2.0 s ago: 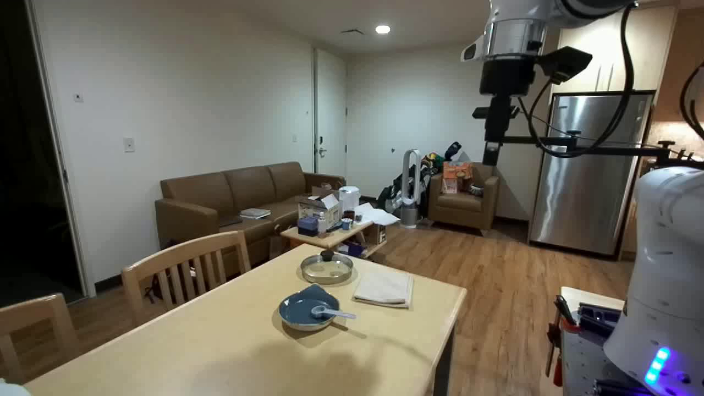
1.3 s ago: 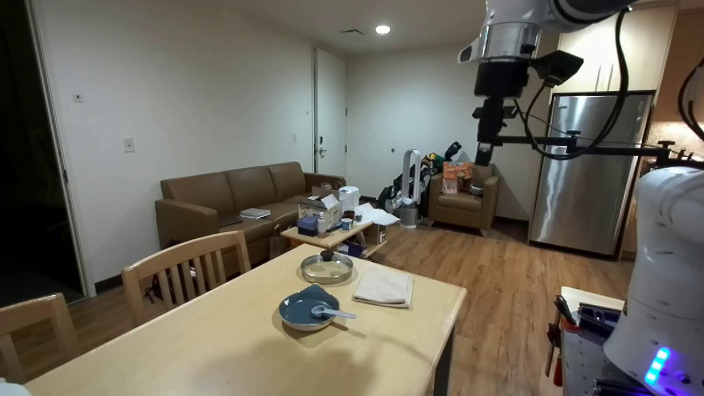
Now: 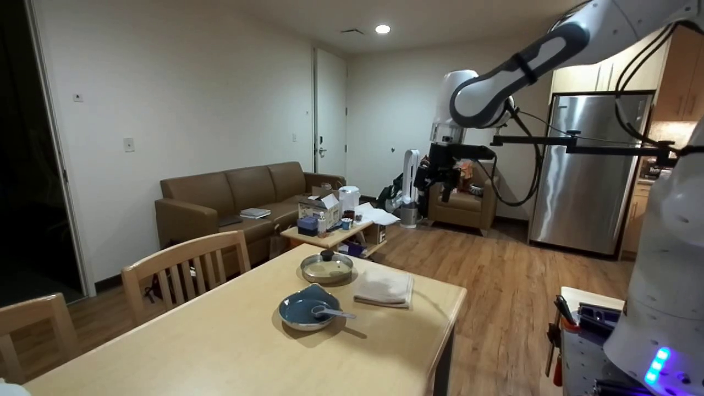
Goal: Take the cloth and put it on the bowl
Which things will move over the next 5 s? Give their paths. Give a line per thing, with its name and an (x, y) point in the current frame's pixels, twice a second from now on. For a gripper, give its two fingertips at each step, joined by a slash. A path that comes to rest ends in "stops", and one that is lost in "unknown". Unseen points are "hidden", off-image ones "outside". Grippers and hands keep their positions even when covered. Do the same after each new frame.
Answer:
gripper: (444, 203)/(422, 204) (442, 211)/(420, 213) (453, 229)/(432, 236) (453, 241)/(433, 249) (426, 240)/(409, 246) (421, 244)/(407, 250) (421, 240)/(408, 248) (423, 239)/(412, 248) (416, 244)/(406, 252) (391, 275)/(385, 282) (384, 298)/(378, 305)

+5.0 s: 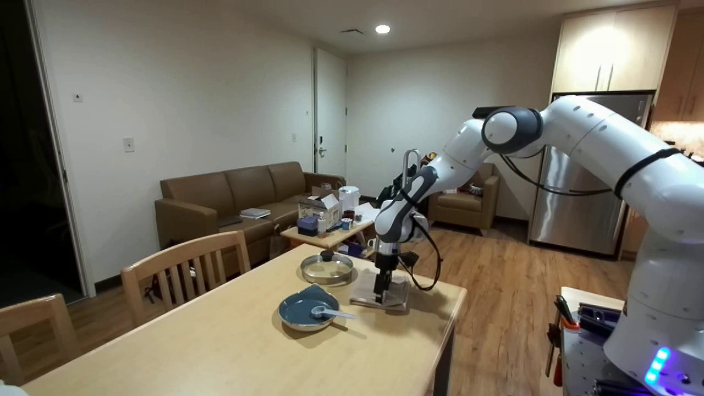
white cloth: (381, 290) (367, 296) (354, 308) (343, 322) (369, 288) (394, 252) (404, 227) (393, 229) (362, 238) (333, 245) (305, 252)
blue bowl: (308, 309) (307, 309) (296, 313) (278, 318) stops
translucent plastic scoop: (330, 314) (329, 314) (317, 320) (289, 330) stops
gripper: (384, 298)/(378, 305) (367, 311)/(363, 317) (349, 325)/(347, 327) (331, 341)/(330, 342) (363, 296)/(362, 297) (395, 249)/(394, 249) (403, 225)/(403, 225) (404, 227)/(404, 227) (366, 237)/(366, 237) (358, 241)/(358, 241) (313, 248)/(313, 248)

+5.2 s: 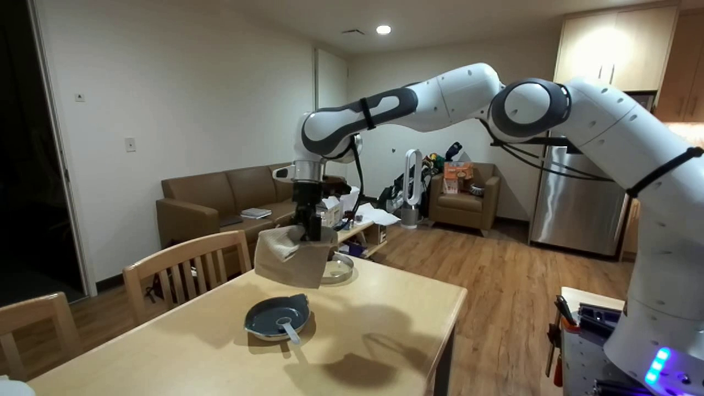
white cloth: (294, 255) (296, 254) (295, 252) (295, 251) (296, 254) (296, 269) (295, 284) (300, 299) (309, 315) (314, 325) (315, 328)
gripper: (302, 253)/(303, 253) (303, 254)/(304, 254) (302, 251)/(302, 251) (302, 251)/(303, 251) (303, 252)/(303, 252) (307, 267)/(307, 267) (305, 284)/(306, 284) (309, 287)/(314, 289) (310, 283)/(324, 286) (313, 266)/(330, 269) (331, 254)/(342, 253)

